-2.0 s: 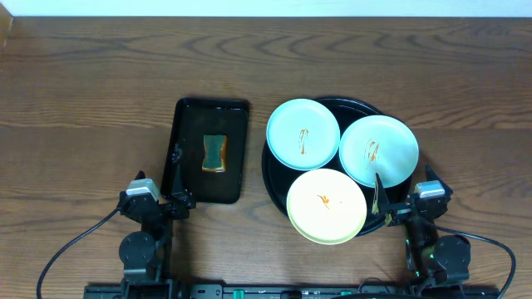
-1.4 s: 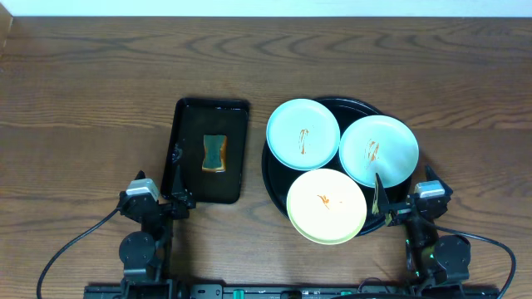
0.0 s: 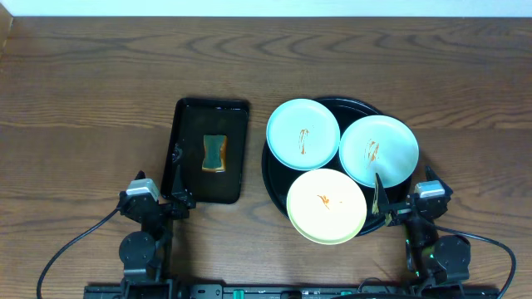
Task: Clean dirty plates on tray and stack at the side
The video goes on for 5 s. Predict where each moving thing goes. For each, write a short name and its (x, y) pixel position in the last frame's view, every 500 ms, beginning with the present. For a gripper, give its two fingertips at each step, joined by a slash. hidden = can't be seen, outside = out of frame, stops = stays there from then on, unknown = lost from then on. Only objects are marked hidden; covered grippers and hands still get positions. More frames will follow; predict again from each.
robot's left gripper: (141, 173)/(178, 168) (143, 178)/(180, 173) (141, 179)/(179, 174) (147, 175)/(185, 171) (149, 148)/(186, 144) (190, 142)/(218, 143) (205, 154)/(224, 155) (212, 151)/(214, 151) (207, 148)/(209, 148) (211, 160)/(212, 160) (210, 154)/(211, 154)
robot's right gripper: (377, 174)/(423, 167) (380, 174)/(424, 169) (382, 178)/(426, 176) (375, 169)/(419, 167) (360, 167)/(400, 164) (359, 168)/(398, 165) (359, 168)/(398, 165) (359, 168)/(398, 165) (359, 175)/(395, 173) (354, 189)/(376, 190) (356, 196)/(364, 197)

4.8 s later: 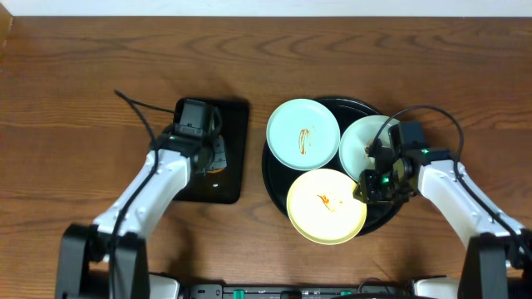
green and orange sponge: (214, 155) (215, 157) (213, 170) (211, 179) (208, 156) (200, 107) (193, 76) stops
yellow plate: (327, 206) (322, 201) (319, 199) stops
robot's left gripper: (210, 156)/(212, 156) (212, 155)/(214, 155) (210, 172)/(211, 172) (208, 183)/(209, 183) (213, 158)/(214, 158) (199, 100)/(201, 100) (189, 83)/(191, 83) stops
robot's right gripper: (355, 195)/(367, 196) (357, 198)/(358, 198) (351, 196)/(351, 196) stops

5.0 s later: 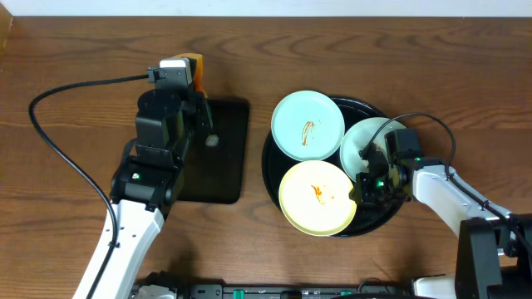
green and orange sponge: (191, 75) (192, 80) (192, 85) (212, 128) (226, 146) (235, 153) (242, 159) (248, 154) (263, 152) (291, 157) (323, 183)
black rectangular tray: (206, 150) (206, 150) (206, 150) (206, 150) (206, 150) (209, 151) (214, 152) (217, 153) stops
robot's left gripper: (187, 83)/(189, 83) (187, 85)/(189, 85) (188, 97)/(190, 97) (211, 138)/(213, 138) (223, 148)/(224, 148) (229, 153)/(230, 153) (242, 160)/(244, 160) (248, 159)/(250, 159) (249, 145)/(250, 145) (299, 160)/(301, 161) (334, 187)/(335, 187)

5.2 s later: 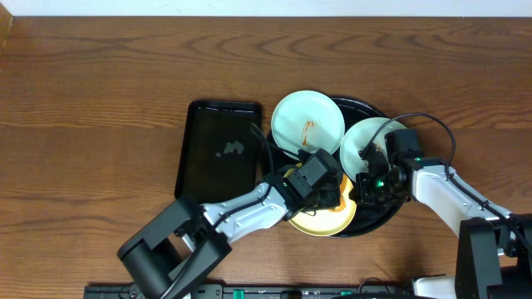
green and orange sponge: (336, 194) (314, 184) (290, 165) (236, 142) (234, 143) (231, 143) stops
yellow plate: (318, 199) (317, 197) (318, 194) (343, 164) (340, 159) (337, 154) (349, 146) (422, 131) (455, 140) (457, 150) (456, 150)
robot's left gripper: (335, 194)/(336, 194) (309, 186)/(310, 186) (282, 166)/(284, 166) (231, 145)/(233, 145) (226, 146)/(228, 145) stops
robot's right gripper: (351, 196)/(351, 196) (350, 197)/(350, 197) (354, 187)/(354, 187) (382, 158)/(382, 158) (363, 141)/(363, 141) (362, 136)/(362, 136) (380, 137)/(380, 137) (467, 135)/(467, 135) (495, 166)/(495, 166) (459, 148)/(468, 157) (410, 152)/(417, 155)

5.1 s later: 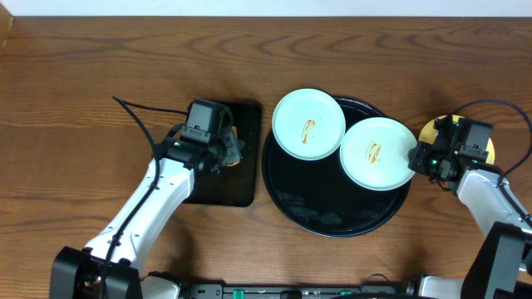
green and orange sponge: (229, 146) (229, 146) (240, 145) (258, 149) (319, 179) (338, 199) (313, 176) (274, 156) (224, 137) stops
light blue plate: (380, 154) (378, 152) (361, 172) (345, 191) (340, 203) (340, 203) (341, 198) (351, 182) (369, 148) (373, 141) (377, 135)
robot's left gripper: (226, 148)/(227, 148) (226, 148)/(227, 148) (226, 148)/(227, 148) (259, 150)/(261, 151) (323, 181)/(325, 181) (338, 203)/(340, 204) (315, 179)/(317, 179) (266, 157)/(268, 157) (218, 139)/(219, 139) (219, 143)/(220, 143) (219, 143)/(220, 143)
robot's right gripper: (411, 154)/(417, 156) (414, 159)/(414, 159) (410, 167)/(410, 167) (380, 196)/(380, 196) (376, 203)/(376, 203) (376, 204)/(376, 204) (376, 204)/(376, 204) (394, 176)/(394, 176) (404, 144)/(404, 144) (371, 126)/(371, 126) (414, 127)/(414, 127)

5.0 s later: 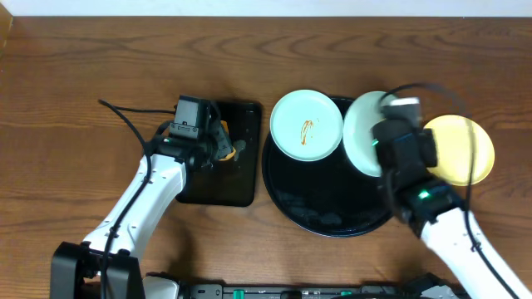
green and orange sponge: (223, 141) (223, 141) (223, 141) (223, 141) (223, 141) (223, 141) (223, 141) (275, 144) (316, 149) (327, 160) (317, 171)
light blue plate: (377, 135) (404, 140) (430, 145) (456, 149) stops
light blue plate: (307, 125) (307, 125) (307, 125) (307, 125) (307, 125) (307, 125) (307, 144) (313, 154) (316, 161) (315, 163) (313, 164)
robot's left gripper: (219, 143)/(220, 143) (219, 143)/(220, 143) (219, 143)/(220, 143) (219, 143)/(220, 143) (219, 143)/(220, 143) (219, 143)/(220, 143) (219, 143)/(220, 143) (267, 137)/(269, 137) (324, 152)/(326, 152) (326, 164)/(327, 164) (307, 169)/(308, 169)
robot's right gripper: (414, 127)/(414, 127) (466, 138)/(466, 138) (490, 149)/(499, 161) (406, 127)/(416, 132) (358, 103)/(373, 101) (337, 121)/(345, 120) (340, 141)/(340, 141) (352, 155)/(352, 155) (350, 157)/(350, 157) stops

